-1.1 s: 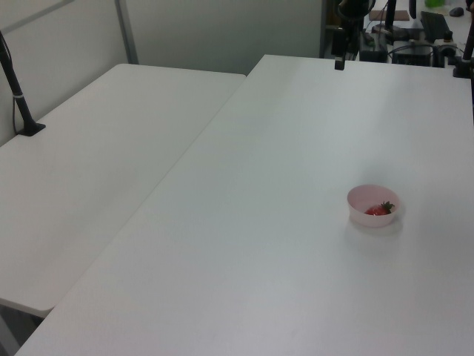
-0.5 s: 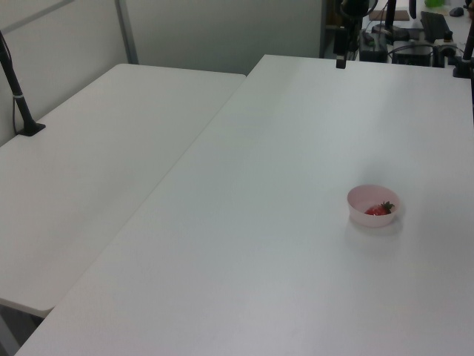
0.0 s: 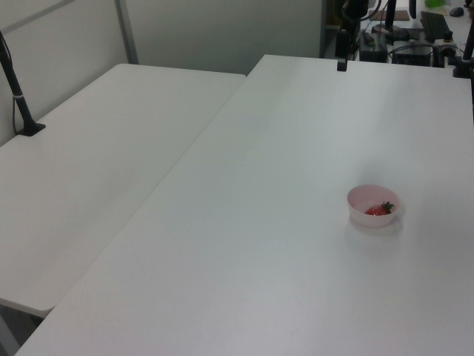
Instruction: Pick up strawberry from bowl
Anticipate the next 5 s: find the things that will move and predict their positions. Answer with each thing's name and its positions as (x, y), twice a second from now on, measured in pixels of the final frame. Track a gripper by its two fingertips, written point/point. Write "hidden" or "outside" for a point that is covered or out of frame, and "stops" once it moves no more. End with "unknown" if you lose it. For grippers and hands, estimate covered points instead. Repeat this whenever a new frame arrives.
red strawberry: (378, 211) (378, 211) (378, 211) (378, 211) (382, 208) (380, 215) (368, 223) (363, 224) stops
pink bowl: (373, 205) (373, 205) (373, 205) (373, 206) (380, 202) (383, 203) (379, 219) (373, 224) stops
gripper: (349, 55)/(341, 71) (345, 92)/(342, 110) (360, 162)/(363, 182) (369, 192)/(372, 211) (366, 204)/(369, 220) (365, 205)/(368, 222) (358, 195)/(360, 211) (352, 182)/(352, 197) (359, 171)/(365, 187) (370, 193)/(382, 208) (358, 206)/(369, 222)

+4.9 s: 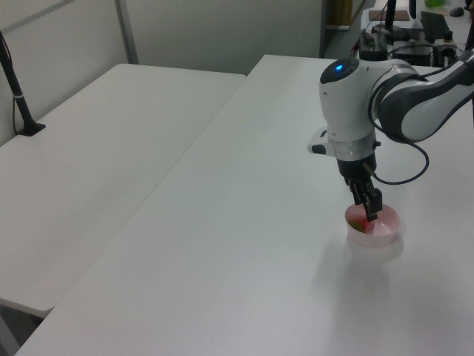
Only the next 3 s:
red strawberry: (363, 224) (361, 225) (360, 224) (357, 215) (347, 176) (327, 145) (325, 161)
gripper: (359, 204)/(371, 219) (357, 216)/(369, 231) (357, 219)/(369, 234) (357, 218)/(366, 229) (341, 173)/(348, 182) (325, 143)/(326, 152) (324, 157)/(325, 168)

